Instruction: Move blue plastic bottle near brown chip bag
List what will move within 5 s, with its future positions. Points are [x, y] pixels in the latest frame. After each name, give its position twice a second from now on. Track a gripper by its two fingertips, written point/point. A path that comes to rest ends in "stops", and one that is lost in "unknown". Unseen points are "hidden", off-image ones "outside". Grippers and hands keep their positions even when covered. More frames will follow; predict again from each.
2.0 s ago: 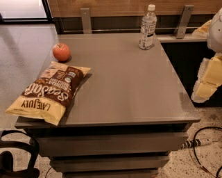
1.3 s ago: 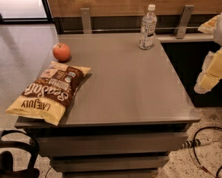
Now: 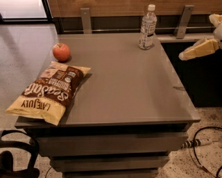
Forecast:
robot gripper with yellow fingers: [180, 57]/[211, 17] [174, 49]/[205, 15] [171, 44]/[200, 14] [164, 37]/[192, 11] [154, 33]/[180, 10] [145, 31]/[169, 12] [140, 31]/[162, 16] [138, 31]/[155, 18] [138, 27]/[145, 21] [138, 27]/[144, 21] [138, 26]/[143, 21]

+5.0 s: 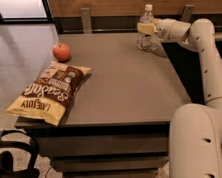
clear plastic bottle with white cap: [146, 29] [148, 27] [150, 25] [148, 26] [139, 34] [130, 42] [120, 50] [112, 56] [104, 62] [102, 63] [101, 63]
robot gripper with yellow fingers: [138, 26]/[143, 21] [140, 25]/[145, 19] [141, 23]/[146, 17] [139, 25]/[144, 18] [130, 34]/[135, 25] [121, 43]/[126, 33] [110, 49]/[116, 39] [102, 56]/[108, 45] [93, 63]/[100, 51] [91, 63]/[97, 52] [90, 64]/[97, 51]

